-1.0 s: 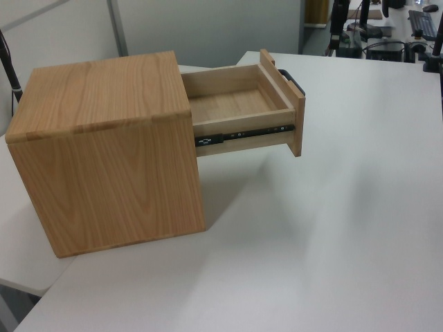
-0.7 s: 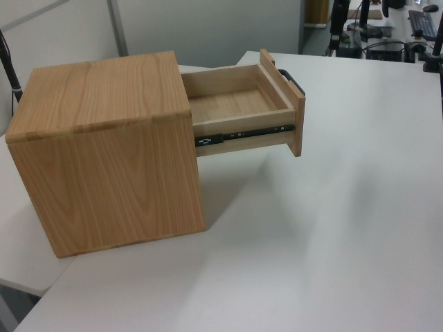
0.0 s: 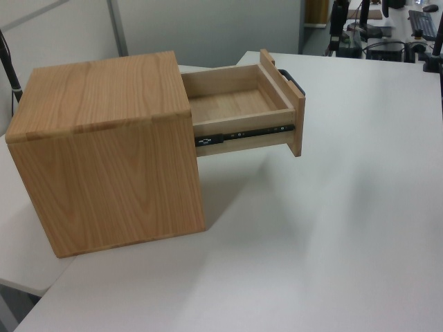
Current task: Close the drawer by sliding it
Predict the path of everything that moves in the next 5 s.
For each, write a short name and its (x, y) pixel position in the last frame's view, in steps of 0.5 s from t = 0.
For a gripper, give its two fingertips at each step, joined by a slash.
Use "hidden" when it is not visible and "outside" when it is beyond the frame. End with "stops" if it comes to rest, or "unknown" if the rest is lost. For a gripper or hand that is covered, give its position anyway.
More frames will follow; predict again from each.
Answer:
wooden drawer with black handle: (242, 109) (242, 109) (242, 109) (242, 109) (228, 111) (201, 114) (174, 118) (155, 120) (150, 121) stops
gripper: (337, 37)/(333, 51) (333, 41)/(338, 55) (321, 70)/(327, 80) (309, 85)/(309, 85) (284, 90)/(284, 90) (254, 91)/(254, 91) (226, 95)/(226, 95) (203, 102)/(202, 102) (204, 86)/(203, 86) (274, 71)/(254, 75) (336, 40)/(314, 54)

